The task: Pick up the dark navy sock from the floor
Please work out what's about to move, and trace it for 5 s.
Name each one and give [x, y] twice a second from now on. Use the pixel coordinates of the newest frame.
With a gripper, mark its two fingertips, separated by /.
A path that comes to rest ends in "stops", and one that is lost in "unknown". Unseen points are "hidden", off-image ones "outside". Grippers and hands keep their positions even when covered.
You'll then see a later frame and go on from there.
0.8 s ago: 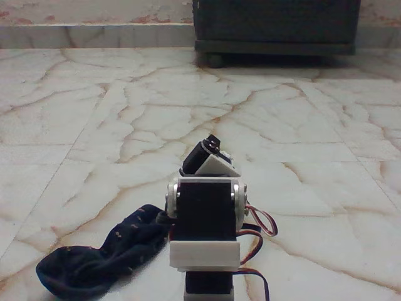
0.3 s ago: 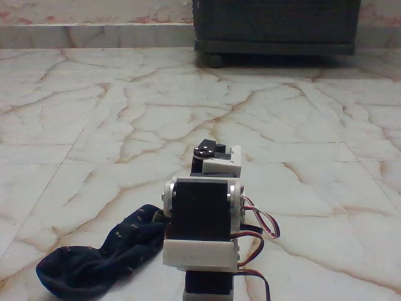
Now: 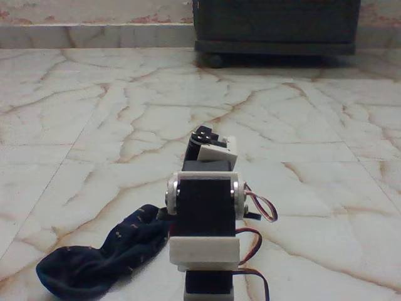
dark navy sock: [108, 257] [108, 257] [108, 257] [106, 258] [105, 260] [105, 259] [128, 253] [152, 242] [187, 229] [220, 206] [254, 183]
gripper: [216, 131]/[215, 132] [197, 198]/[197, 198] [152, 232]/[151, 233] [135, 256]/[125, 261] [128, 277]/[120, 281] [125, 269]/[125, 269] [144, 230]/[144, 230] [164, 214]/[164, 214] [197, 182]/[197, 182] [223, 145]/[223, 145] [231, 138]/[231, 138]

